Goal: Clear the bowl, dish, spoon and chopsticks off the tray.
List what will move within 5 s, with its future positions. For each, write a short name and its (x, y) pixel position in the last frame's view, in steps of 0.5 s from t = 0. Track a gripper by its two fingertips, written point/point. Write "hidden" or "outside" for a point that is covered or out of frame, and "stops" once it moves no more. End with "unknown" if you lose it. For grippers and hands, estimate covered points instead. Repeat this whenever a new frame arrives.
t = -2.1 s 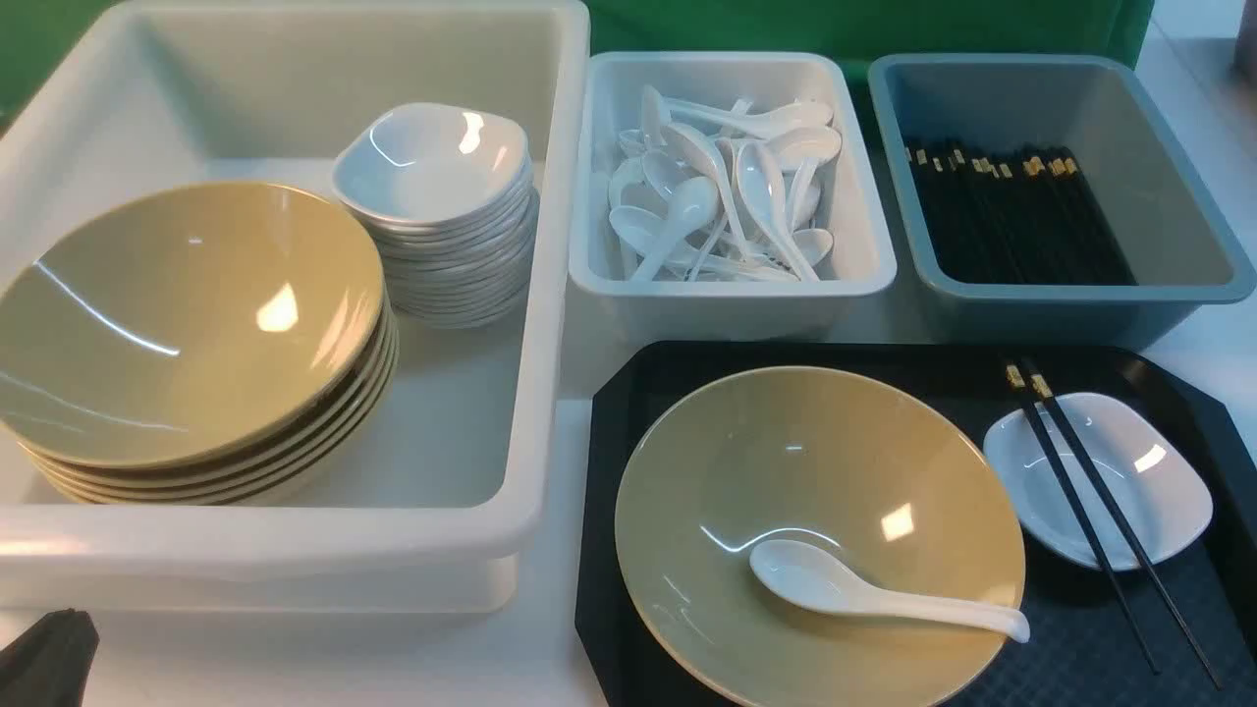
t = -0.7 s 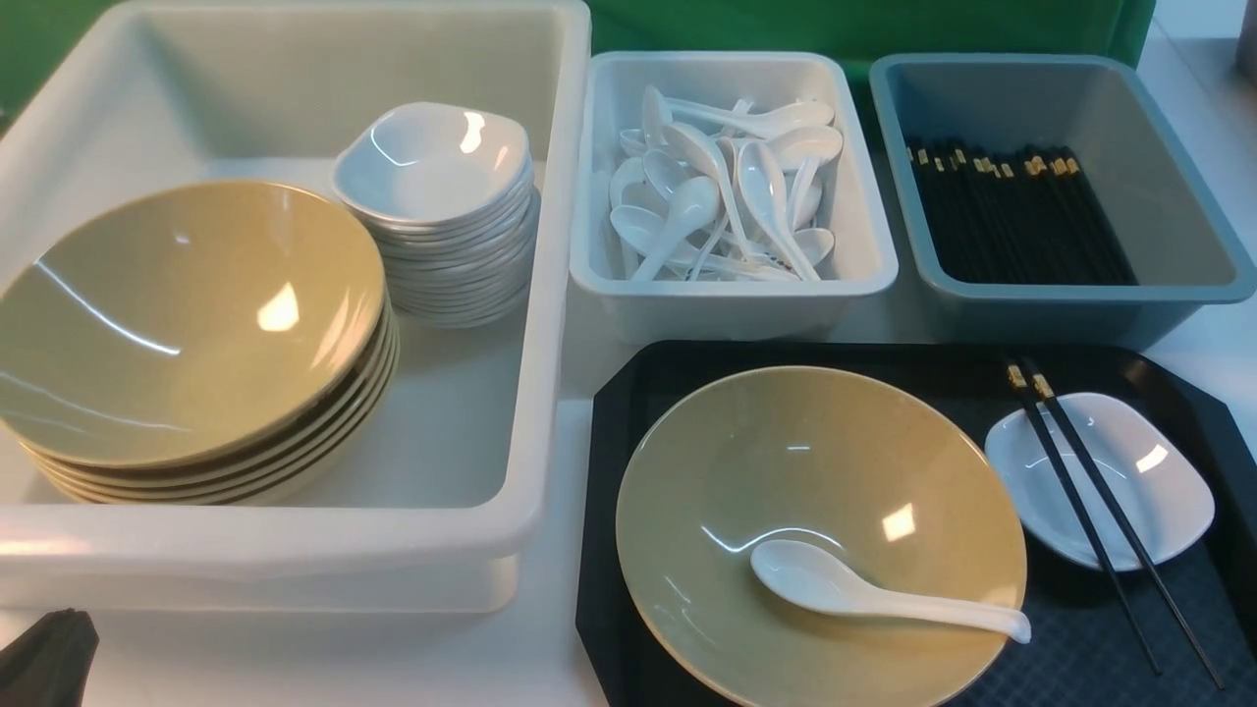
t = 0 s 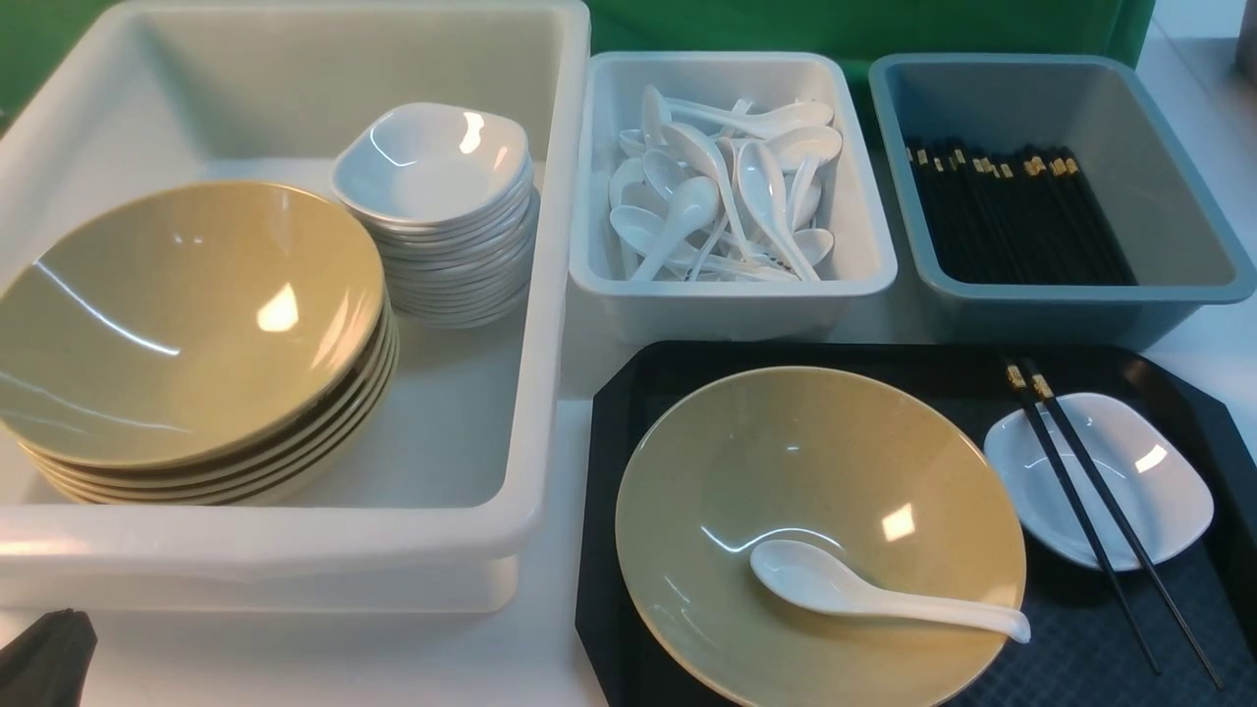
pair of black chopsticks: (1100, 517) (1100, 517) (1100, 517) (1100, 517) (1100, 517) (1101, 516) (1122, 513) (1139, 491) (1110, 194) (1060, 148) (1031, 215)
robot's left gripper: (79, 637)/(79, 637) (140, 575)/(140, 575) (88, 514)/(88, 514) (151, 388)/(151, 388) (456, 458)/(456, 458) (706, 566)/(706, 566) (667, 596)/(667, 596) (662, 601)/(662, 601) (865, 291)/(865, 291) (889, 93)/(889, 93) (730, 243)/(730, 243)
robot's right gripper: outside outside outside outside (1191, 444)/(1211, 437) (1061, 473)/(1143, 445) (1042, 488)/(1108, 469) (1100, 479)/(1123, 472) (1081, 130)/(1106, 125) (1030, 31)/(1055, 31) (1022, 190)/(1090, 174)

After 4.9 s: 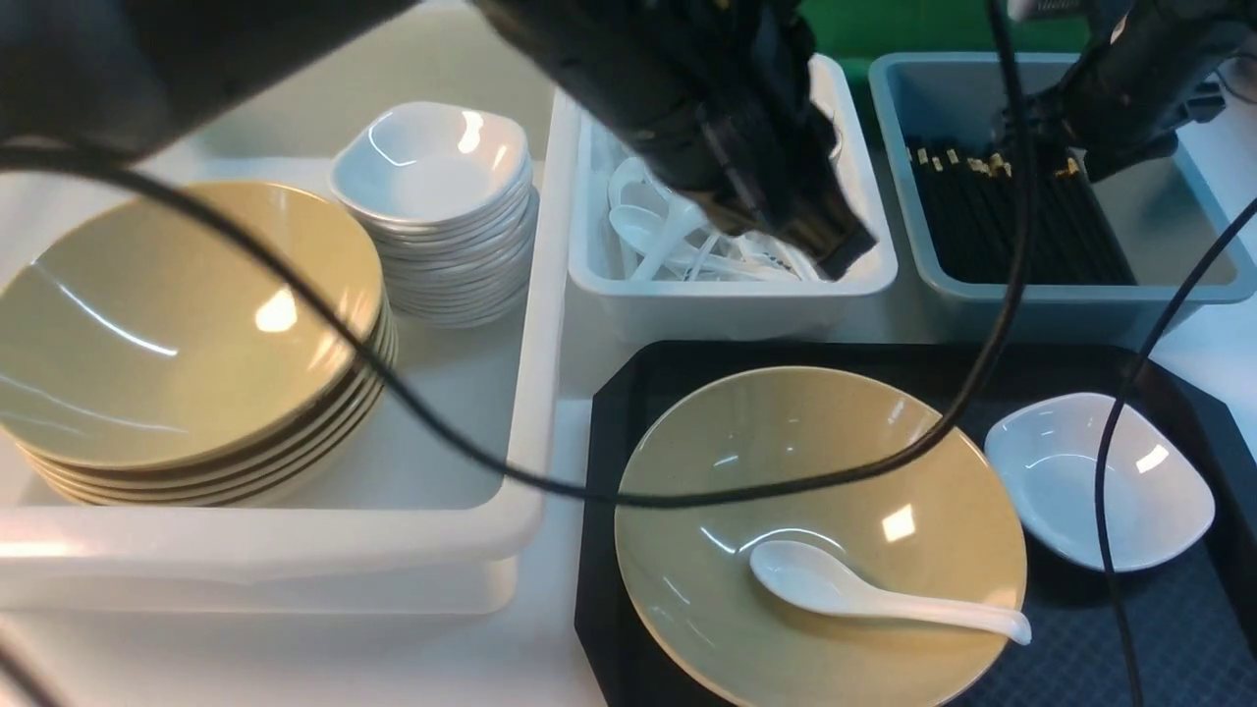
tan bowl: (819, 536) (819, 536) (819, 536) (821, 536) (819, 536) (819, 536) (819, 536) (819, 536) (819, 538) (738, 368) (350, 222)
white soup spoon: (876, 593) (876, 593) (876, 593) (870, 560) (818, 368) (722, 114) (716, 167) (719, 192) stops
robot's left gripper: (798, 205)/(798, 205) (511, 431)/(511, 431) (486, 517)/(486, 517) (489, 515)/(489, 515) (356, 533)/(356, 533) (447, 250)/(447, 250) (562, 239)/(583, 246) (697, 335)/(760, 385) (682, 405)/(731, 439) (710, 345)/(712, 347) (18, 86)/(21, 86)
robot's right gripper: (1020, 178)/(1087, 172) (918, 254)/(980, 213) (899, 595)/(926, 521) (900, 638)/(916, 587) (823, 338)/(839, 317) (711, 67)/(741, 58) (795, 32)/outside (1057, 64)/(1109, 34) (1217, 385)/outside (1217, 388)/(1236, 374) (1059, 354)/(1063, 349)

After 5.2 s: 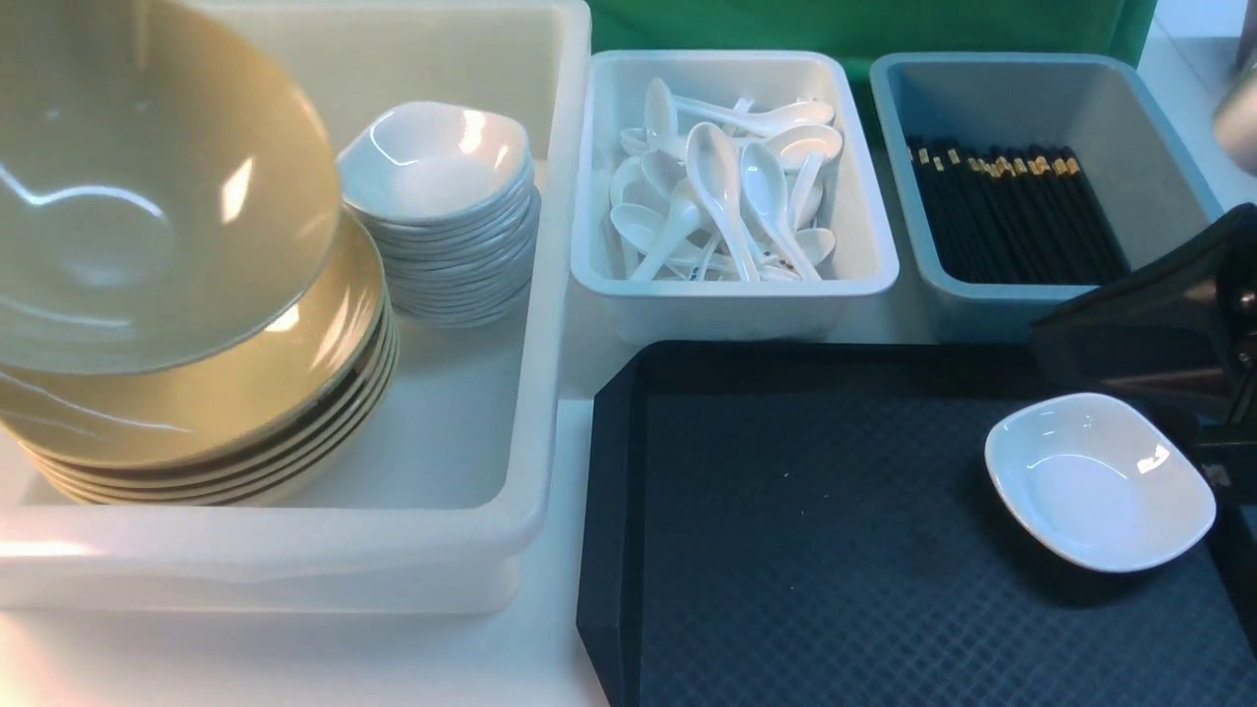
tan bowl: (118, 181) (152, 262) (173, 310) stops
small white dish: (1098, 481) (1098, 481) (1098, 481) (1098, 481) (1098, 482) (1098, 483) (726, 232) (428, 40) (428, 82) (428, 125) (428, 159)
robot's left gripper: outside outside/(29, 314) outside (631, 262)/(720, 288) (968, 441)/(1046, 477) (1009, 452)/(1039, 465) (827, 83)/(829, 84) outside (358, 113)/(382, 113) (243, 16)/(330, 29) outside
robot's right gripper: (1048, 346)/(1052, 341) (1034, 350)/(1037, 345) (1038, 349)/(1043, 344) outside outside outside outside (1110, 372)/(1115, 367) (1109, 372)/(1114, 366) (1105, 349)/(1110, 343) (1090, 239)/(1096, 233)

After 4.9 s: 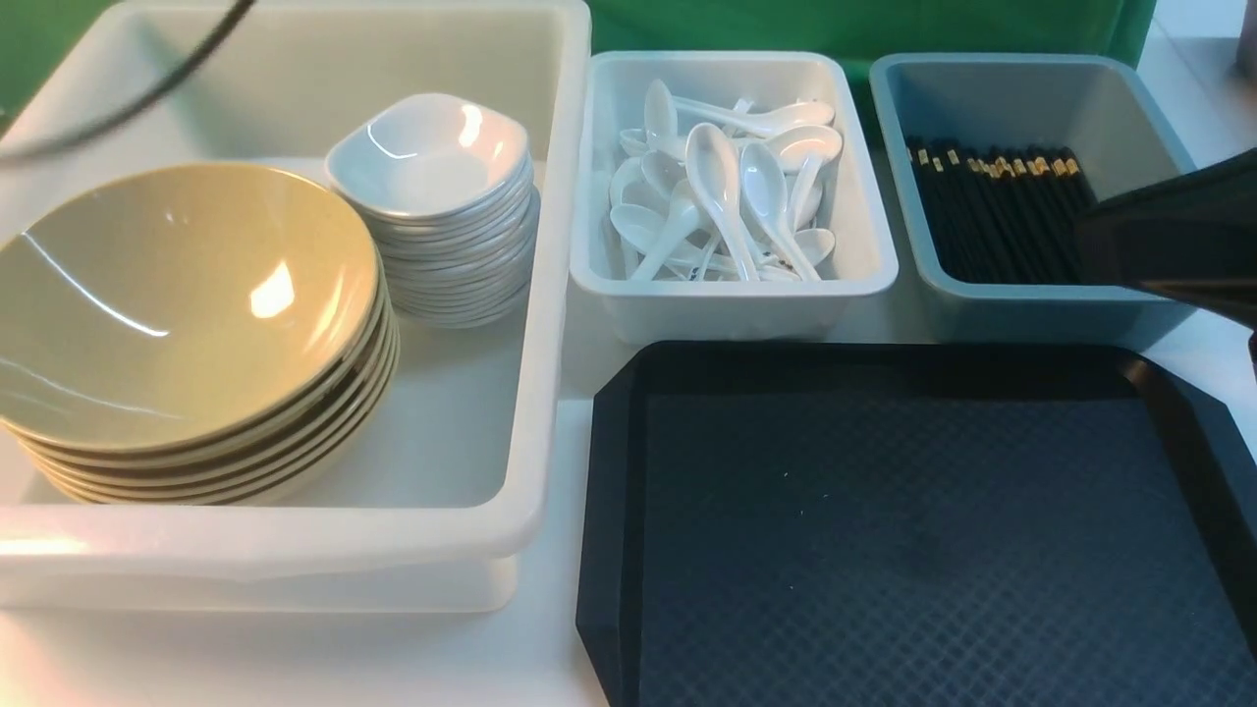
robot's left gripper: outside outside outside outside outside outside outside outside outside (33, 586)/(33, 586) (83, 635)/(83, 635)
robot's right gripper: (1090, 242)/(1097, 236) (1114, 206)/(1122, 201) outside outside outside outside outside stops

